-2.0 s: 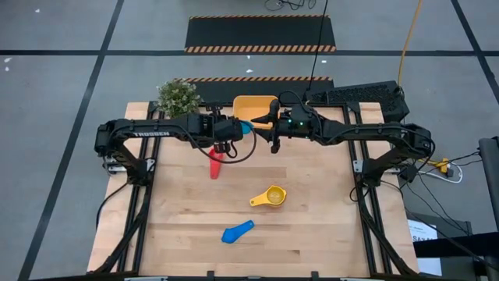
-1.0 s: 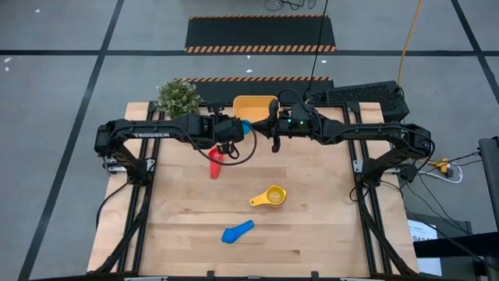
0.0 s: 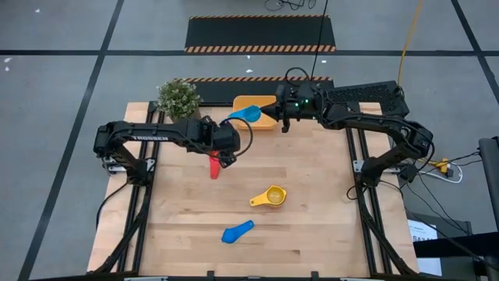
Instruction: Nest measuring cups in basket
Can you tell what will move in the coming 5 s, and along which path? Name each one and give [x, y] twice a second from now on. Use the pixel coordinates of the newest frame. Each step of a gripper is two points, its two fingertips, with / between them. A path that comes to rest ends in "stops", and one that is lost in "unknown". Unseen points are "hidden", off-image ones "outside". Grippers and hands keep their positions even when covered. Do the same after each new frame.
light blue measuring cup: [246, 115] [250, 118] [253, 126] [259, 123] [270, 111] [270, 111] [269, 111] [270, 114] [271, 117] [271, 118] [274, 127]
robot's left gripper: [220, 134]/[228, 146] [211, 128]/[217, 136] [203, 128]/[208, 133] [227, 126]/[230, 132] [240, 111]/[239, 114] [242, 113]/[241, 115] [251, 111]/[250, 114] [255, 113]/[252, 116] [255, 118]/[252, 120] [253, 122]/[253, 122] [254, 128]/[254, 128]
robot's right gripper: [261, 109]/[261, 109] [265, 111]/[265, 111] [267, 119]/[267, 119] [278, 118]/[278, 118] [293, 106]/[293, 106] [293, 106]/[293, 106] [291, 106]/[291, 106] [292, 109]/[292, 109] [293, 111]/[293, 111] [293, 112]/[293, 112] [300, 112]/[299, 112]

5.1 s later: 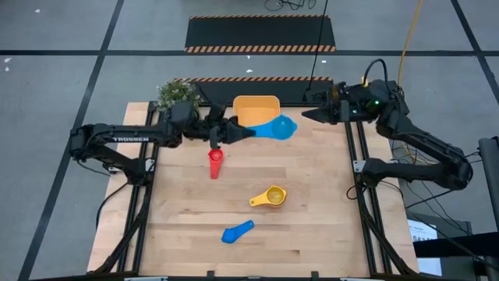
light blue measuring cup: [274, 129] [276, 144] [271, 155] [274, 177] [274, 188] [271, 191] [270, 194] [274, 196] stops
robot's left gripper: [256, 133]/[256, 133] [259, 148]/[259, 148] [257, 160]/[257, 161] [271, 187]/[271, 187] [264, 196]/[265, 196] [265, 193]/[265, 193] [268, 197]/[268, 197] [268, 199]/[270, 199] [264, 203]/[269, 201] [251, 199]/[260, 198] [218, 197]/[230, 196]
robot's right gripper: [304, 113]/[302, 114] [320, 132]/[319, 131] [330, 142]/[328, 138] stops

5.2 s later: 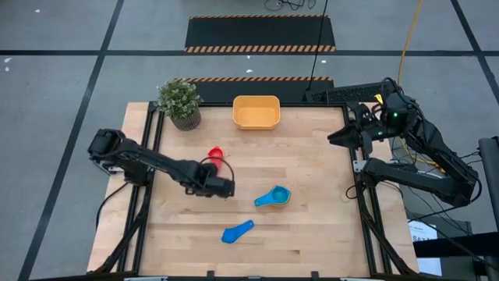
red measuring cup: [215, 161] [215, 161] [215, 161] [215, 161] [216, 161] [231, 155] [256, 144] [259, 152] [259, 158] stops
robot's left gripper: [212, 191]/[224, 192] [206, 167]/[222, 169] [202, 164]/[220, 167] [202, 169]/[219, 173] [208, 169]/[216, 173] [222, 166]/[227, 170] [248, 149]/[252, 155] [248, 153]/[252, 160] [250, 162]/[252, 169] [249, 160]/[252, 167] [246, 162]/[248, 169]
robot's right gripper: [328, 141]/[327, 138] [328, 136]/[326, 134] [326, 131]/[325, 129] [325, 131]/[324, 128] [322, 131]/[321, 128] [320, 129]/[320, 129] [304, 138]/[307, 140] [278, 143]/[281, 146] [272, 151]/[277, 153] [268, 153]/[273, 155] [269, 154]/[273, 155]

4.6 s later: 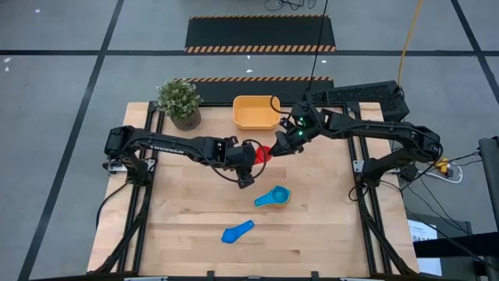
red measuring cup: [258, 158] [257, 160] [258, 160] [258, 161] [266, 166] [277, 175] [274, 186] [274, 194] stops
robot's left gripper: [249, 160]/[252, 167] [246, 162]/[248, 169] [247, 163]/[249, 170] [249, 163]/[252, 170] [245, 166]/[253, 177] [242, 183]/[252, 199] [241, 195]/[253, 211] [239, 199]/[251, 216] [239, 198]/[251, 214] [239, 198]/[251, 214] [237, 204]/[249, 220]
robot's right gripper: [268, 153]/[273, 154] [269, 154]/[273, 155] [270, 153]/[273, 154] [271, 154]/[272, 154] [280, 156]/[280, 156] [298, 164]/[298, 164] [290, 179]/[290, 179] [290, 187]/[290, 187] [287, 188]/[287, 188] [288, 188]/[288, 188] [288, 189]/[292, 190]

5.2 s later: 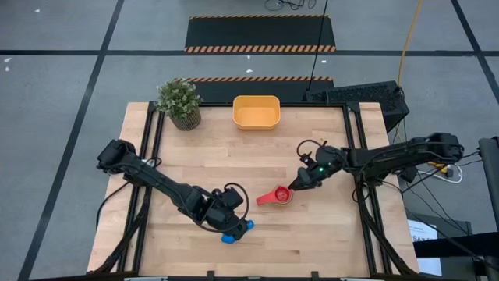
robot's left gripper: [236, 207]/[248, 223] [239, 220]/[249, 238] [246, 216]/[253, 235] [247, 214]/[255, 233] [246, 214]/[254, 233] [245, 210]/[254, 229] [243, 213]/[252, 232] [248, 214]/[256, 233] [248, 217]/[253, 237] [255, 222]/[257, 230] [254, 220]/[258, 233]
robot's right gripper: [288, 187]/[293, 189] [293, 183]/[296, 186] [298, 178]/[299, 183] stops

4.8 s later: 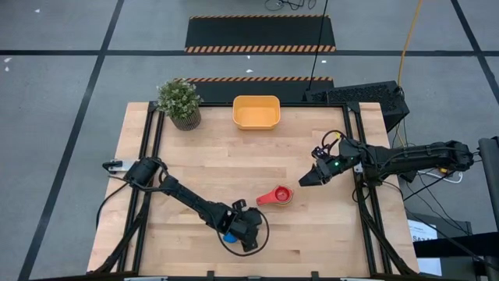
dark blue measuring cup: [238, 232] [238, 232] [239, 231] [242, 226] [256, 197] [255, 133] [241, 101] [230, 93] [221, 91] [228, 100] [238, 112]
robot's left gripper: [256, 222]/[258, 229] [250, 223]/[255, 240] [253, 228]/[255, 235] [260, 220]/[262, 227] [273, 187]/[276, 195] [256, 106]/[261, 114] [225, 72]/[228, 81] [211, 74]/[209, 85] [203, 64]/[198, 73] [210, 78]/[205, 89] [232, 84]/[227, 97]
robot's right gripper: [299, 181]/[301, 185] [299, 181]/[301, 185] [300, 181]/[300, 184] [300, 180]/[300, 183] [303, 158]/[297, 166] [325, 116]/[310, 127] [310, 99]/[292, 111] [281, 103]/[264, 117] [277, 113]/[262, 126] [274, 112]/[260, 124] [280, 132]/[268, 145]

